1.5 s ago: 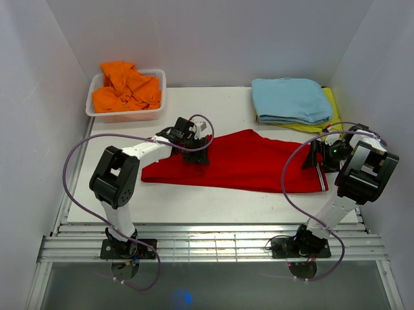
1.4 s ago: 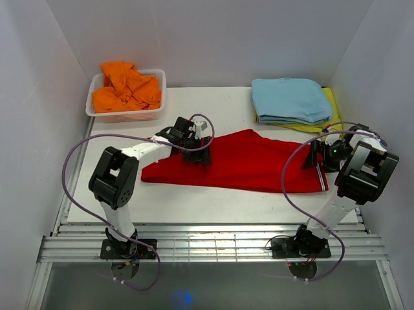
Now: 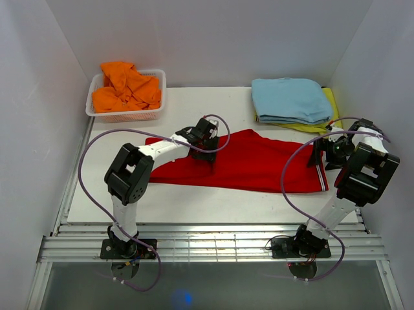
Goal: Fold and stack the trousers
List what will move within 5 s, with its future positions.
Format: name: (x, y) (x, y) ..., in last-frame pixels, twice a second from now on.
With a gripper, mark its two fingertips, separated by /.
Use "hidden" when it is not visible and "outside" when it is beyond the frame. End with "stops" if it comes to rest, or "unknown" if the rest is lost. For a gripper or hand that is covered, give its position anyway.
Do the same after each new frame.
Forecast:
red trousers: (239, 163) (239, 163) (239, 163) (239, 163) (238, 163) (238, 163) (235, 162) (231, 161) (226, 160) (210, 155) (196, 151)
robot's left gripper: (204, 158)/(214, 160) (211, 160)/(211, 160) (217, 161)/(217, 161) (210, 157)/(226, 162) (127, 141)/(141, 138) (151, 161)/(153, 159) (141, 164)/(145, 159) (136, 168)/(139, 162) (145, 168)/(145, 167) (115, 148)/(115, 148) (146, 137)/(146, 137)
robot's right gripper: (308, 166)/(325, 169) (307, 169)/(322, 172) (307, 170)/(321, 173) (306, 170)/(321, 173) (305, 169)/(319, 171) (299, 166)/(313, 169) (295, 165)/(308, 166) (291, 163)/(305, 164) (287, 161)/(299, 162) (274, 155)/(287, 156) (272, 152)/(284, 156)

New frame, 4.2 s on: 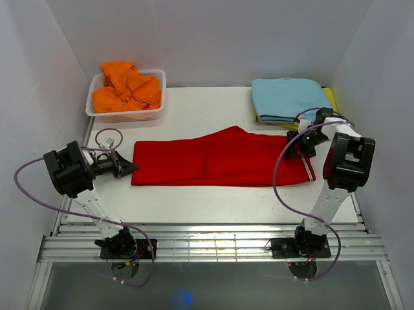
red trousers: (224, 160) (203, 153) (198, 151) (201, 152) (204, 154) (207, 158) stops
robot's left gripper: (139, 167)/(139, 167) (111, 141)/(111, 141) (155, 138)/(155, 138) (178, 139)/(178, 139) (207, 147)/(207, 147) (232, 155)/(232, 155) (242, 156)/(242, 156) (243, 160)/(253, 157) (202, 141)/(215, 139) (169, 139)/(175, 135) (172, 156)/(177, 150)
robot's right gripper: (284, 160)/(296, 160) (279, 150)/(293, 151) (265, 155)/(276, 159) (258, 157)/(259, 158) (249, 158)/(250, 158) (246, 160)/(246, 160) (244, 161)/(244, 161) (242, 161)/(243, 162) (255, 144)/(262, 144) (226, 140)/(233, 139) (228, 157)/(235, 155)

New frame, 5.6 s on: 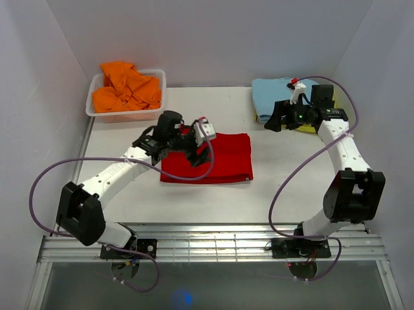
robot's left gripper: (205, 142)/(211, 159) (219, 175)/(219, 186) (226, 176)/(226, 176) (225, 174)/(225, 174) (225, 170)/(225, 170) (225, 168)/(225, 168) (225, 168)/(225, 168) (225, 168)/(225, 168) (225, 168)/(225, 168) (224, 170)/(224, 170) (223, 172)/(223, 173)
robot's right gripper: (264, 126)/(278, 123) (277, 147)/(293, 147) (266, 171)/(279, 176) (258, 167)/(266, 176) (251, 161)/(258, 170) (244, 162)/(250, 169) (240, 159)/(247, 169) (236, 154)/(243, 163) (235, 151)/(242, 161) (232, 146)/(239, 156) (233, 150)/(234, 151)

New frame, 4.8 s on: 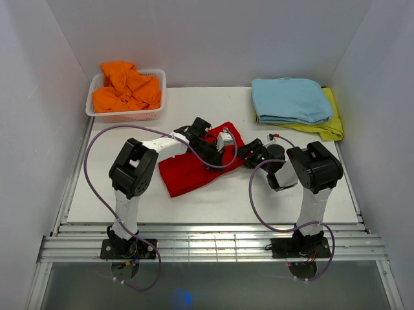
red trousers: (201, 159) (202, 146) (213, 120) (228, 99) (241, 81) (248, 75) (263, 72) (287, 72) (291, 81) (294, 91) (293, 91)
robot's left gripper: (224, 171)/(224, 171) (217, 167)/(219, 173) (191, 153)/(199, 163) (178, 156)/(188, 166) (177, 160)/(187, 171) (176, 161)/(187, 171) (176, 163)/(187, 173) stops
robot's right gripper: (232, 149)/(236, 154) (231, 141)/(232, 142) (238, 107)/(240, 107) (248, 98)/(251, 98) (260, 64)/(263, 64) (267, 54)/(270, 55) (289, 51)/(291, 53) (321, 60)/(323, 63) (327, 83)/(329, 85) (325, 94)/(328, 96) (311, 91)/(328, 95)

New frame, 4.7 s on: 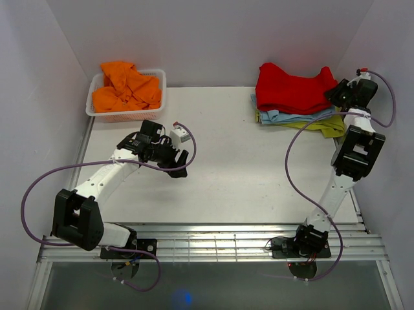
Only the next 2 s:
robot's left gripper: (177, 165)/(187, 175) (177, 165)/(188, 175) (160, 148)/(173, 152) (160, 152)/(173, 156) (161, 153)/(173, 157)
robot's right gripper: (324, 93)/(327, 95) (309, 90)/(325, 94) (315, 78)/(336, 78) (313, 111)/(331, 117) (307, 120)/(319, 128)

